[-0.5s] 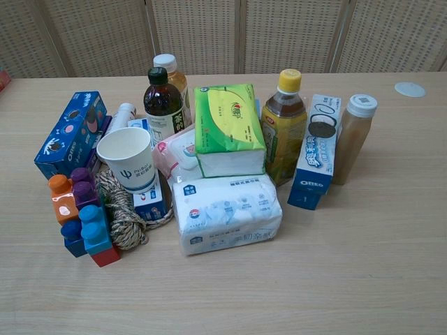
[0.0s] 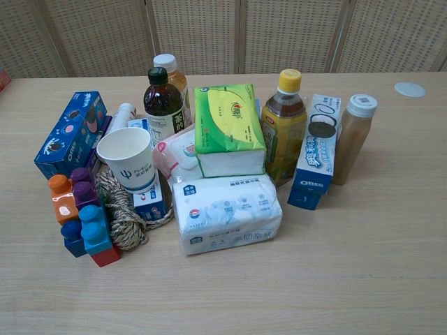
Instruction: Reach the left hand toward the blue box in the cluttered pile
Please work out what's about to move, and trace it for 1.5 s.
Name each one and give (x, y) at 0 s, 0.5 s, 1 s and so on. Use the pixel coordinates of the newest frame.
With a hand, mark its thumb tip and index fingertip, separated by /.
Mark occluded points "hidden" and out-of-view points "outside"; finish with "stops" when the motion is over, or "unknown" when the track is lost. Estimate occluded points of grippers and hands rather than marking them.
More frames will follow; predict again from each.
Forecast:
dark blue Oreo box: (71, 135) (71, 135) (71, 135) (58, 138)
five-fingered robot hand: outside outside (7, 154)/(85, 112) (19, 160)/(78, 127)

